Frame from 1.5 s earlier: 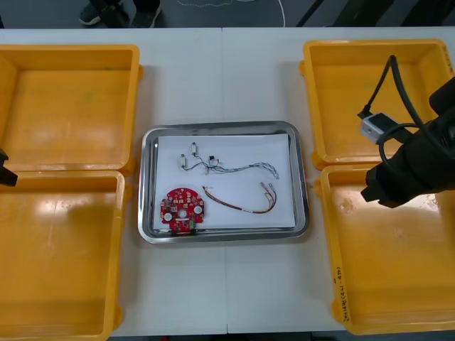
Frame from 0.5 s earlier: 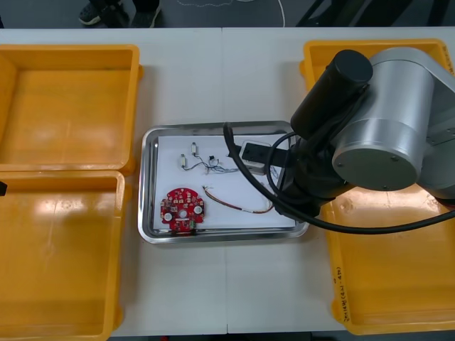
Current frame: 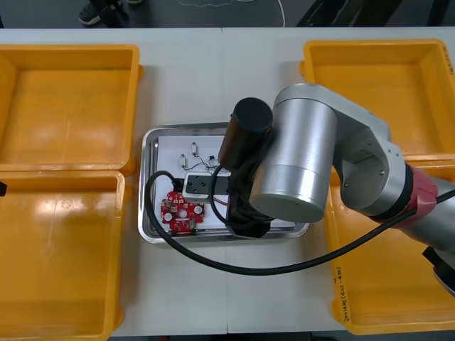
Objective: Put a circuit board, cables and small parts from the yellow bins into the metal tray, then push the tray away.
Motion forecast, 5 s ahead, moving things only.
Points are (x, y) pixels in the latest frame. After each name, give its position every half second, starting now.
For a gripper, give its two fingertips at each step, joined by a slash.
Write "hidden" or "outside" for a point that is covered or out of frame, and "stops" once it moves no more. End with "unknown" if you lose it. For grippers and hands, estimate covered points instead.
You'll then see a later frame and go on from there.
metal tray: (223, 182) (223, 182) (223, 182) (223, 182) (223, 182) (223, 183) (220, 175) (223, 162) (226, 147) (226, 130) (225, 114)
red circuit board: (182, 210) (182, 210) (182, 210) (182, 210) (182, 211) (182, 214) (180, 209) (183, 193) (185, 175) (186, 155) (185, 136)
robot's right gripper: (239, 223)/(242, 197) (228, 233)/(227, 208) (229, 243)/(226, 218) (227, 255)/(222, 231) (225, 256)/(220, 232) (224, 245)/(222, 236) (225, 238)/(223, 230) (226, 220)/(225, 213) (229, 203)/(229, 197) (225, 185)/(225, 179) (219, 167)/(220, 161)

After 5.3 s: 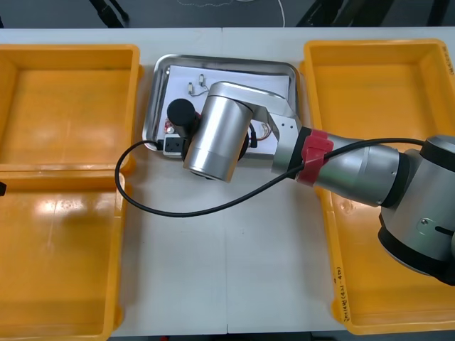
metal tray: (223, 105) (221, 93) (223, 83) (222, 76) stops
red circuit board: (184, 126) (184, 115) (186, 106) (186, 99) stops
robot's right gripper: (218, 157)/(218, 151) (219, 143)/(219, 138) (221, 132)/(221, 127) (221, 123)/(221, 118) (222, 121)/(222, 116) (222, 128)/(222, 107) (220, 133)/(219, 111) (211, 147)/(211, 125) (230, 154)/(239, 132) (274, 165)/(291, 148) (319, 170)/(339, 159)

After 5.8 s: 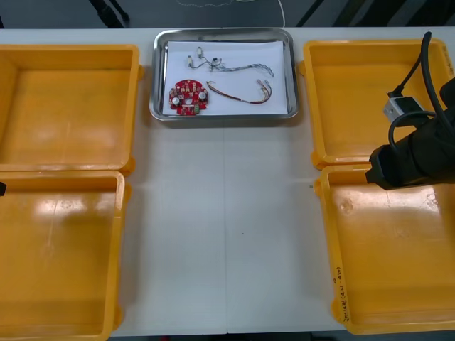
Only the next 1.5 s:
robot's right gripper: (368, 181)/(393, 178) (379, 190)/(404, 190) (380, 195)/(405, 196) (380, 195)/(405, 196)

